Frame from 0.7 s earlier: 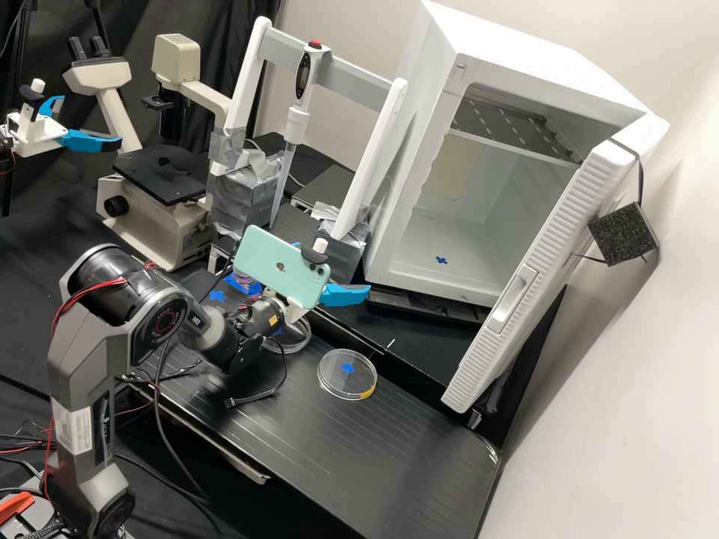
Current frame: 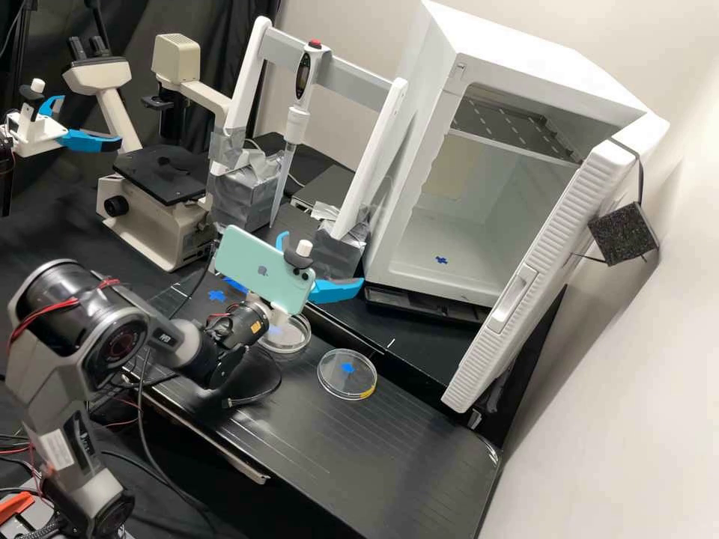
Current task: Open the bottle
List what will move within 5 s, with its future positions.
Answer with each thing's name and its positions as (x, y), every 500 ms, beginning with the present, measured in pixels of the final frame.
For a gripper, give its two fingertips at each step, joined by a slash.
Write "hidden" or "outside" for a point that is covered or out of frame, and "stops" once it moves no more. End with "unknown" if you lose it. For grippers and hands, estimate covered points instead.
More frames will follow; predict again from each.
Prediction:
white bottle cap: hidden (246, 260) (246, 260) (246, 260) (246, 260) (246, 260) (246, 260) (246, 260) (248, 252) (250, 252) (234, 269)
robot's right gripper: (365, 285)/(288, 235) (306, 257)/(217, 224) (296, 264)/(221, 236) (271, 252)/(255, 246) (270, 251)/(254, 245) (265, 251)/(249, 245) (265, 251)/(249, 245) (263, 250)/(247, 244) (263, 246)/(247, 241) (273, 230)/(256, 224) (254, 265)/(236, 259)

